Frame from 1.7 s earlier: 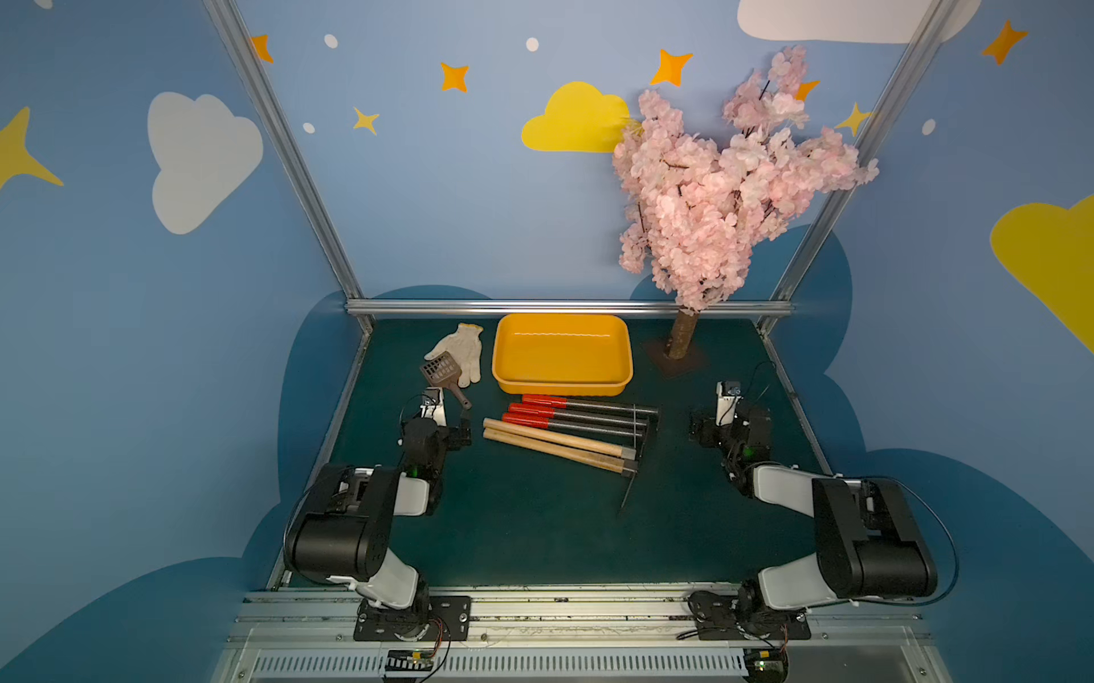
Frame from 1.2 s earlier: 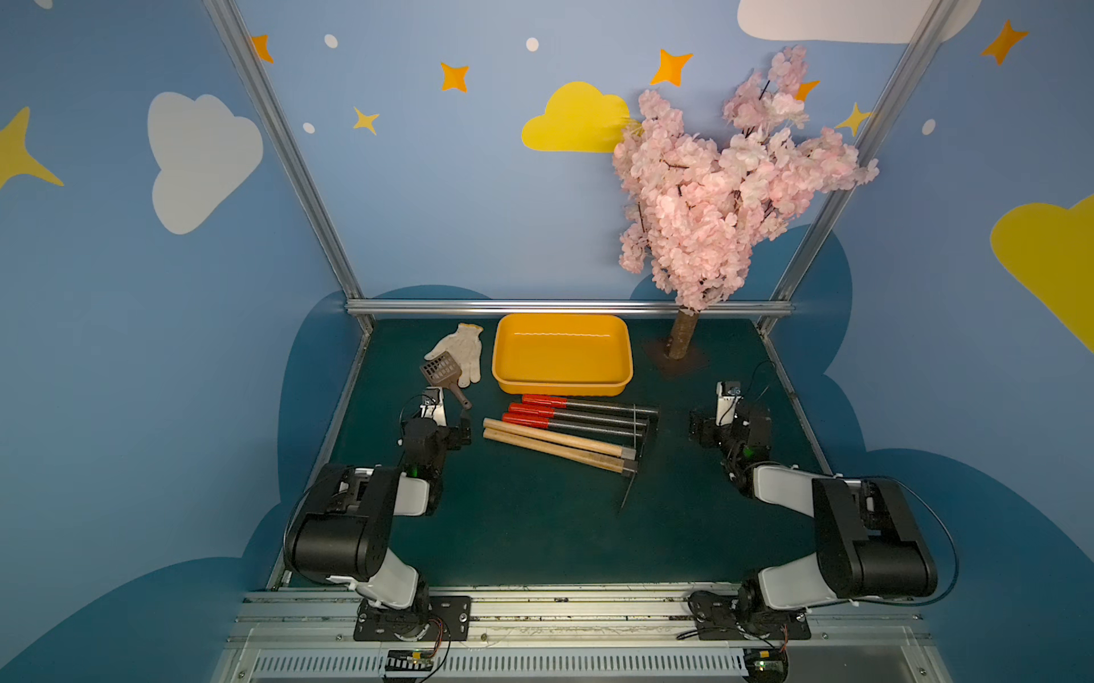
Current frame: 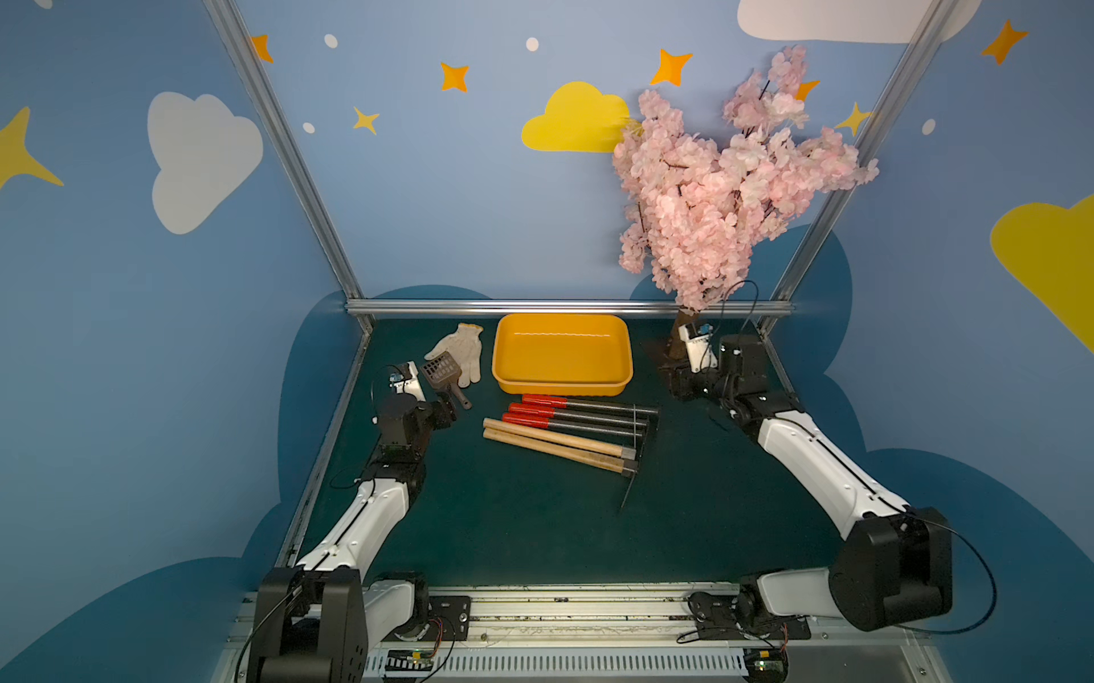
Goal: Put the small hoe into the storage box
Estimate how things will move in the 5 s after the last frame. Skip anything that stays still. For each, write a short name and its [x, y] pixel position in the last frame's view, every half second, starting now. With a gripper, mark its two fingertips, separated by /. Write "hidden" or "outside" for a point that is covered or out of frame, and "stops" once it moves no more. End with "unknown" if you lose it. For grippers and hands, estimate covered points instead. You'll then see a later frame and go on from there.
wooden-handled hoe with dark blade: [566, 454] [566, 454] [566, 454] [567, 452] [568, 449] [568, 449] [567, 452] [568, 455] [572, 426] [568, 413] [560, 423]
left gripper: [444, 396]/[451, 418] [466, 403]/[469, 427] [480, 406]/[481, 433] [483, 407]/[483, 434] [484, 408]/[484, 434] [486, 409]/[484, 434] [488, 410]/[484, 434] [494, 413]/[490, 436] [512, 421]/[506, 444] [526, 414]/[518, 436] [532, 395]/[524, 417]
right gripper: [658, 365]/[673, 388] [609, 420]/[625, 436] [582, 455]/[599, 466] [585, 458]/[602, 470] [588, 454]/[605, 468] [597, 450]/[614, 463] [595, 454]/[610, 466] [593, 458]/[603, 470] [598, 438]/[608, 451] [596, 430]/[605, 443] [587, 437]/[595, 451]

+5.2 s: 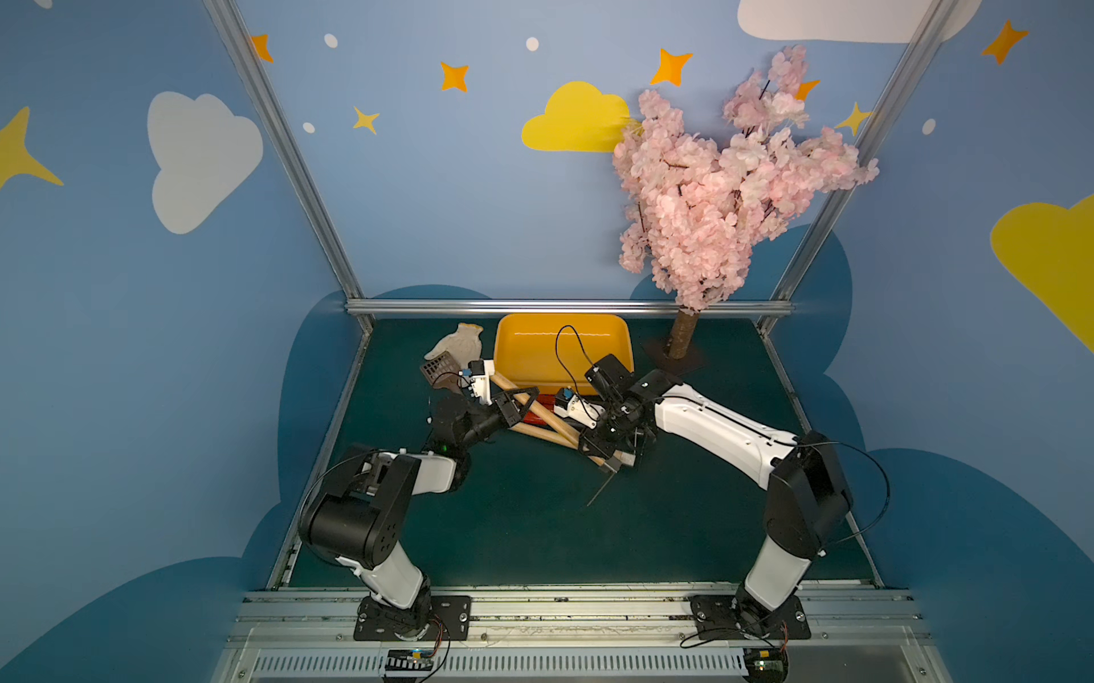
wooden-handled hoe with dark blade: [557, 427] [550, 425] [520, 437] [514, 443] [510, 447] [508, 447] [507, 445] [502, 444] [566, 421] [587, 424] [572, 433]
left gripper: [535, 388]/[527, 410] [530, 384]/[520, 406] [503, 398]/[504, 413] [488, 407]/[491, 419] [483, 412]/[487, 422] [481, 412]/[484, 422] [484, 412]/[488, 422] [487, 412]/[492, 422] [484, 407]/[491, 426] [493, 416]/[492, 438] [526, 404]/[517, 424]
right gripper: [583, 441]/[591, 454] [576, 442]/[585, 456] [578, 435]/[595, 451] [594, 446]/[614, 463] [567, 501]/[588, 519] [557, 526]/[579, 539] [552, 528]/[571, 539] [548, 535]/[560, 549] [559, 491]/[574, 505] [576, 469]/[587, 480] [568, 459]/[574, 468]

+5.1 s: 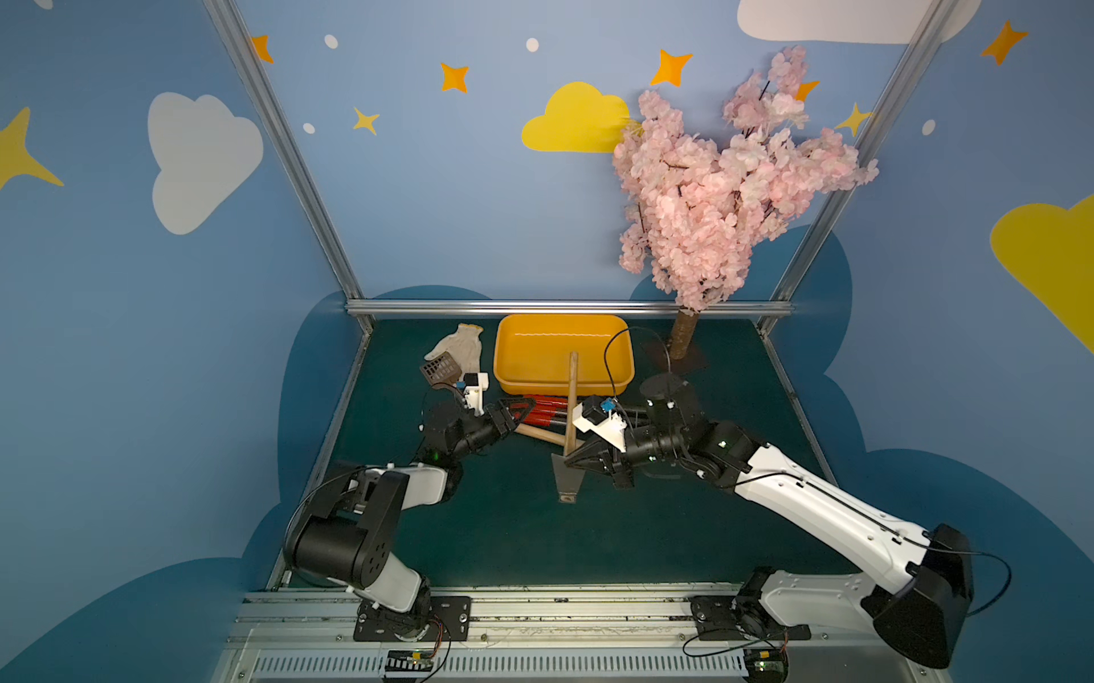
left gripper: [532, 401]/[521, 422] [554, 384]/[545, 406] [559, 393]/[550, 410] [558, 397]/[548, 415] [567, 396]/[559, 411] [571, 389]/[566, 403] [569, 380]/[566, 392] [568, 370]/[566, 378] [574, 366]/[571, 374] [556, 369]/[550, 382] [537, 373]/[527, 390]
right gripper: [566, 458]/[571, 466] [564, 464]/[571, 471] [568, 470]/[574, 476] [576, 466]/[582, 472] [575, 467]/[581, 473] [569, 471]/[576, 481] [570, 451]/[575, 472] [578, 427]/[579, 447] [563, 432]/[562, 446] stops

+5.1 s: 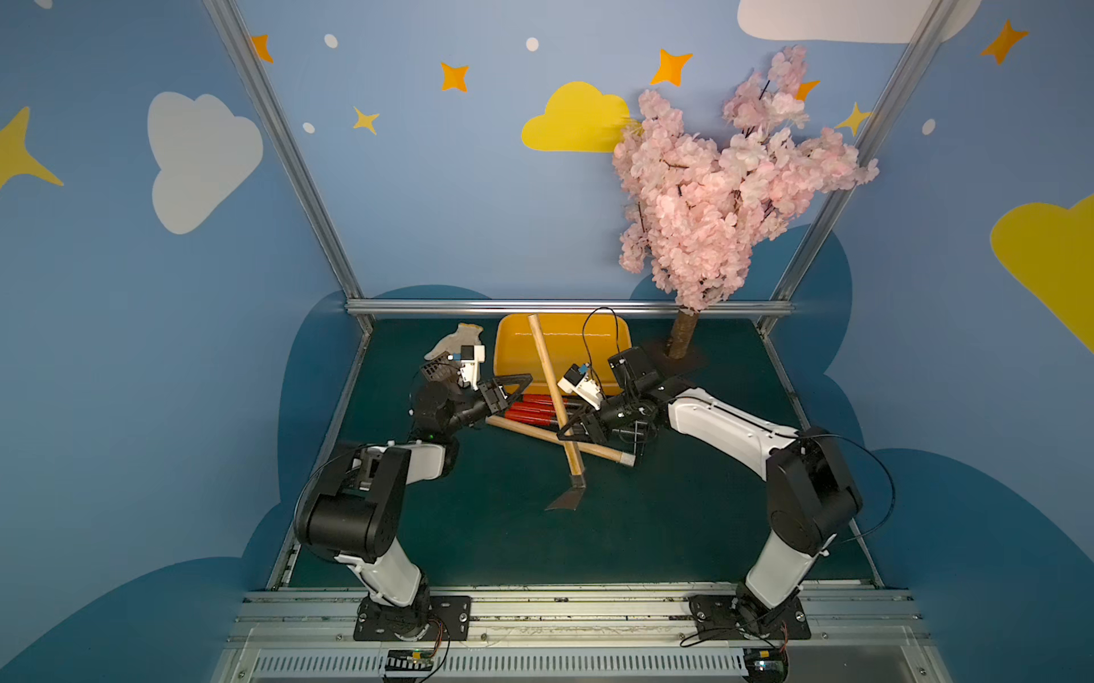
wooden-handled hoe with dark blade: [559, 418] [550, 364] [556, 371] [561, 377] [556, 379] [550, 377] [552, 382] [554, 389] stops
left gripper: [532, 374]/[521, 393] [484, 386]/[491, 408] [503, 366]/[503, 385] [521, 347]/[515, 362] [518, 345]/[513, 360] [511, 341]/[508, 353] [509, 347]/[505, 359] [505, 355]/[501, 368] [503, 358]/[499, 372] stops
right gripper: [561, 429]/[561, 439] [561, 371]/[568, 382] [566, 377]/[574, 389] [571, 384]/[581, 396] [568, 388]/[578, 400] [562, 388]/[573, 400] [575, 382]/[586, 398] [597, 373]/[609, 395] [598, 412]/[620, 425] [603, 421]/[625, 432] [604, 421]/[625, 430]

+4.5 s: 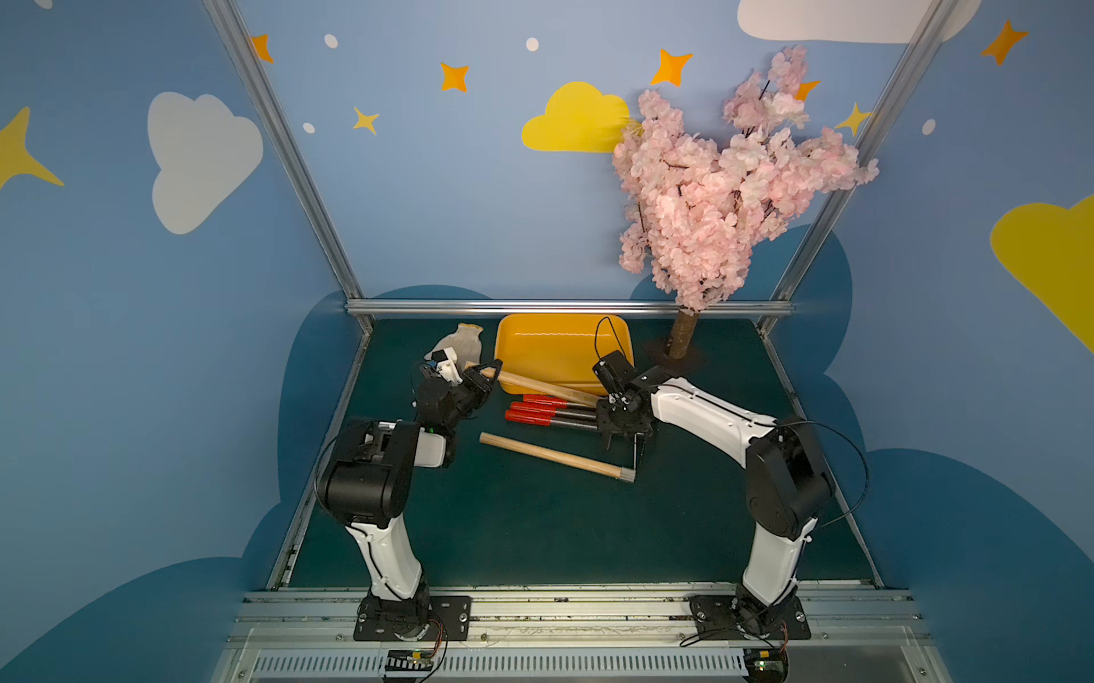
wooden-handled hoe with dark blade: [552, 391] [552, 393] [554, 395] [561, 399] [565, 386] [564, 344] [558, 327] [561, 328] [561, 331] stops
left gripper: [501, 360]/[497, 374] [499, 363]/[494, 379] [498, 369]/[492, 386] [499, 381]/[492, 399] [492, 382]/[483, 406] [472, 390]/[477, 412] stops
right gripper: [603, 422]/[626, 432] [604, 421]/[625, 430] [607, 419]/[625, 428] [613, 414]/[629, 424] [623, 395]/[638, 404] [626, 358]/[639, 366] [615, 342]/[627, 351] [613, 343]/[625, 352] [611, 343]/[625, 352] [604, 341]/[622, 353] [591, 357]/[604, 374]

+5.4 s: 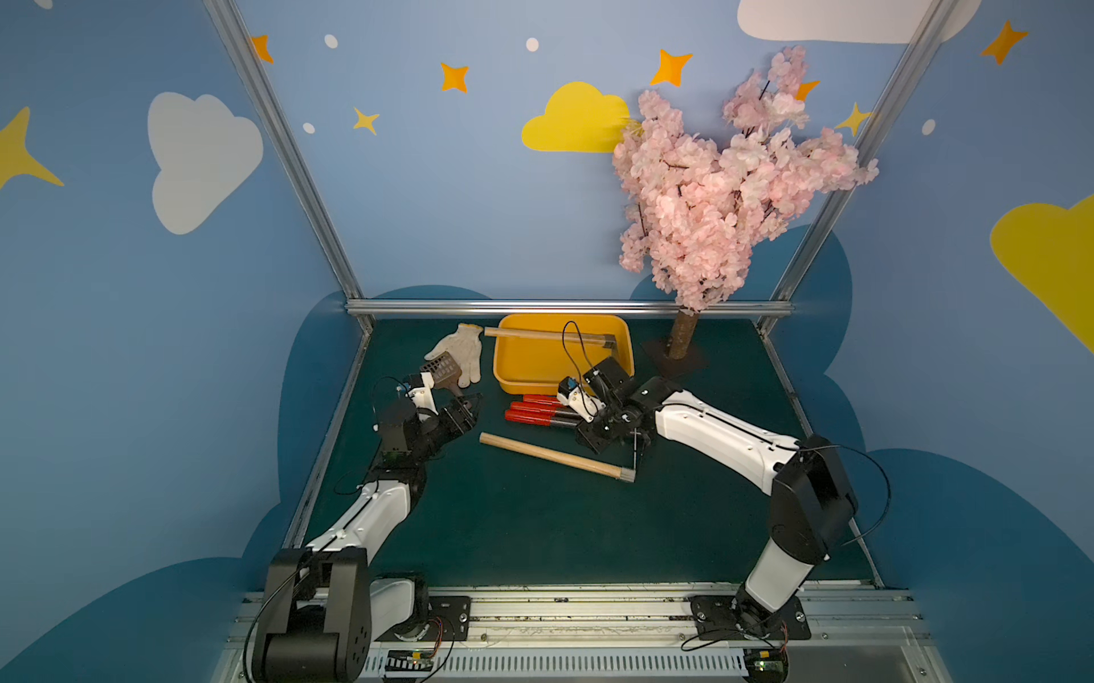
wooden-handled hoe with silver collar: [564, 456] [564, 456] [564, 456] [566, 454] [566, 455] [568, 456] [570, 450] [571, 434] [565, 435] stops
left gripper: [475, 396]/[477, 418] [474, 399]/[476, 421] [477, 401]/[477, 425] [477, 401]/[477, 425] [479, 402]/[477, 426] [480, 404]/[477, 429] [480, 410]/[478, 437] [496, 415]/[492, 441] [524, 392]/[515, 418] [531, 381]/[520, 406] [530, 379]/[520, 401]
right gripper: [578, 434]/[595, 449] [572, 455]/[589, 469] [567, 458]/[582, 472] [571, 454]/[586, 467] [572, 458]/[584, 470] [571, 457]/[580, 470] [573, 453]/[582, 466] [575, 441]/[583, 455] [568, 444]/[577, 457] stops

